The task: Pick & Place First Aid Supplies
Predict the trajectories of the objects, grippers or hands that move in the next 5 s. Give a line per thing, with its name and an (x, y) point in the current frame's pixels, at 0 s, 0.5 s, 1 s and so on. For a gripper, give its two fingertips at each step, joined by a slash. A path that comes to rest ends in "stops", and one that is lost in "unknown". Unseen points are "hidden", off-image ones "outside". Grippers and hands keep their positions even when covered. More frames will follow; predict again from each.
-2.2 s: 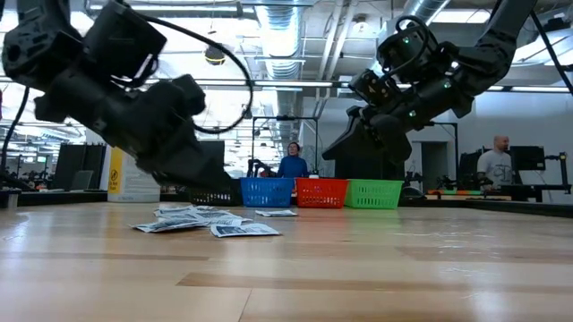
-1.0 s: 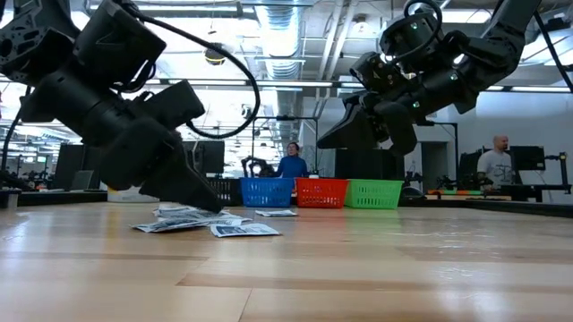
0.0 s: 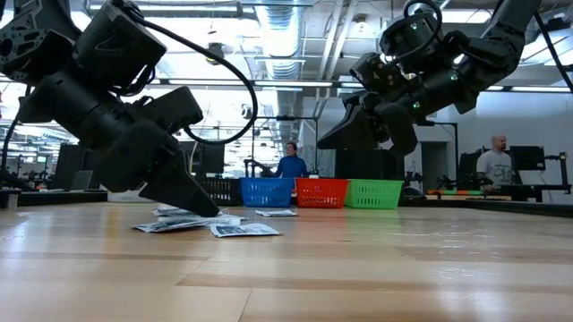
white first aid packet: (220, 218) (223, 217) (223, 217) (223, 217) (236, 216) (246, 182) (257, 140) (261, 140) (253, 130) (266, 142) (267, 149)
robot's left gripper: (214, 214)/(214, 215) (230, 196)/(230, 196) (238, 177)/(238, 177) (223, 185)/(222, 185) (220, 218)/(220, 221) (225, 213)/(225, 214) (248, 140)/(248, 140) (254, 139)/(254, 139) (248, 129)/(249, 129) (260, 141)/(261, 141) (261, 146)/(262, 146)
robot's right gripper: (318, 146)/(318, 146) (318, 142)/(318, 142) (321, 138)/(321, 138) (322, 139)/(322, 139) (322, 139)/(322, 139) (322, 139)/(322, 139) (322, 139)/(322, 139) (323, 144)/(323, 144) (328, 150)/(328, 150) (326, 167)/(326, 167) (327, 170)/(327, 170)

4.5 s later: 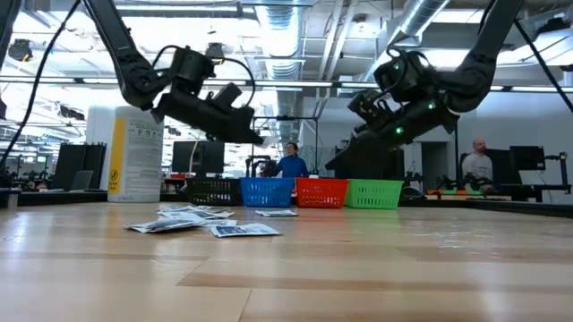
robot's left gripper: (260, 141)/(261, 141) (261, 146)/(262, 146) (261, 147)/(262, 147) (259, 147)/(263, 147) (259, 147)/(263, 147) (273, 136)/(276, 137) (249, 138)/(251, 138) (235, 140)/(237, 141) (223, 144)/(226, 145) (222, 136)/(224, 136) (213, 101)/(214, 101)
robot's right gripper: (326, 167)/(326, 167) (327, 170)/(327, 170) (327, 170)/(327, 170) (327, 170)/(327, 170) (327, 170)/(327, 170) (338, 157)/(338, 157) (376, 120)/(376, 120) (364, 132)/(364, 132) (351, 131)/(351, 131) (342, 123)/(342, 123) (331, 114)/(331, 114)

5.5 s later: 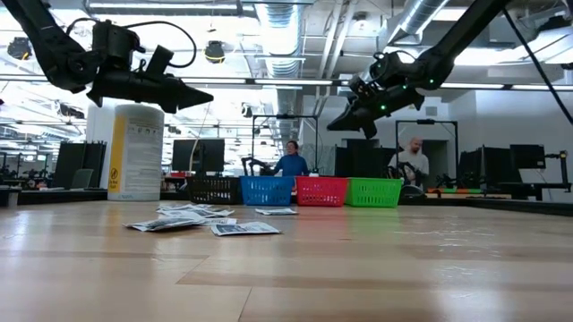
robot's left gripper: (211, 98)/(213, 100) (211, 97)/(212, 99) (211, 98)/(212, 99) (212, 107)/(213, 108) (219, 125)/(220, 125) (234, 137)/(233, 136) (237, 144)/(234, 142) (227, 167)/(225, 166) (225, 181)/(224, 180) (217, 189)/(215, 187) (218, 187)/(216, 186)
robot's right gripper: (327, 129)/(327, 129) (327, 131)/(327, 131) (327, 130)/(327, 130) (327, 130)/(327, 130) (327, 132)/(327, 132) (316, 141)/(316, 141) (307, 163)/(307, 163) (316, 181)/(316, 181) (309, 175)/(309, 175) (299, 178)/(299, 178) (292, 174)/(292, 174)

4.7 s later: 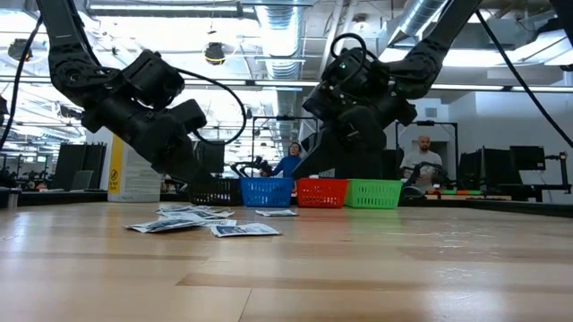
white first aid packet: (276, 213) (276, 213) (276, 213) (276, 213) (274, 212) (274, 211) (286, 203) (298, 175) (326, 152) (357, 161) hidden
robot's left gripper: (217, 188)/(215, 187) (218, 187)/(216, 185) (219, 186)/(218, 184) (220, 185)/(218, 183) (220, 184)/(219, 182) (221, 183)/(219, 181) (221, 183)/(219, 181) (222, 182)/(220, 181) (222, 182)/(220, 180) (230, 142)/(229, 141) (226, 118)/(227, 118)
robot's right gripper: (293, 177)/(293, 177) (287, 170)/(287, 170) (287, 177)/(284, 176) (288, 178)/(285, 177) (278, 210)/(277, 208) (281, 222)/(280, 219) (296, 227)/(296, 227) (296, 174)/(296, 174) (328, 146)/(328, 146) (364, 160)/(364, 160) (364, 162)/(367, 161)

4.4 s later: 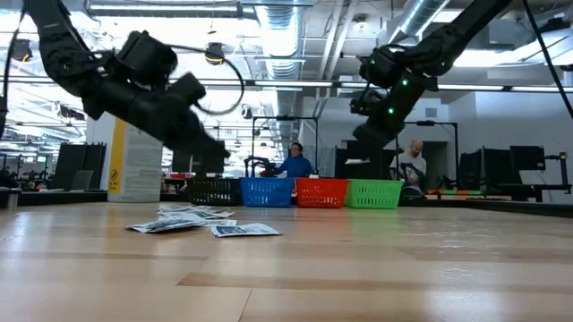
white first aid packet: (201, 208) (201, 208) (201, 208) (201, 208) (202, 208) (205, 208) (212, 206) (245, 148) (248, 145) (251, 142) (253, 140)
robot's left gripper: (229, 157)/(227, 156) (227, 115)/(228, 115) (224, 129)/(224, 129) (201, 165)/(202, 165) (188, 205)/(189, 205) (189, 216)/(189, 216) (205, 203)/(205, 203) (241, 148)/(241, 148) (246, 136)/(246, 136) stops
robot's right gripper: (362, 158)/(362, 158) (365, 162)/(367, 161) (323, 141)/(325, 141) (304, 120)/(303, 122) (299, 110)/(297, 112) (299, 110)/(297, 112) (297, 107)/(295, 110) (268, 117)/(271, 121) (252, 130)/(257, 135) (253, 138)/(253, 138) (256, 142)/(256, 142)

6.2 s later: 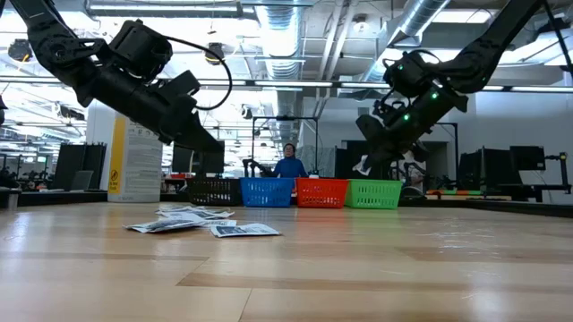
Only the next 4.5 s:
white first aid packet: (182, 209) (182, 209) (182, 209) (182, 209) (183, 209) (201, 209) (206, 210) (207, 210) (208, 210) (203, 210)
robot's left gripper: (218, 151)/(221, 151) (213, 160)/(215, 160) (190, 186)/(190, 188) (176, 200)/(174, 200) (180, 199)/(176, 202) (191, 217)/(190, 219) (200, 192)/(200, 192) (205, 179)/(205, 180) (196, 206)/(196, 210) (194, 214)/(194, 214)
robot's right gripper: (364, 166)/(364, 166) (361, 169)/(367, 170) (357, 139)/(364, 140) (353, 119)/(359, 121) (349, 115)/(355, 117) (344, 108)/(349, 111) (343, 107)/(349, 110) stops

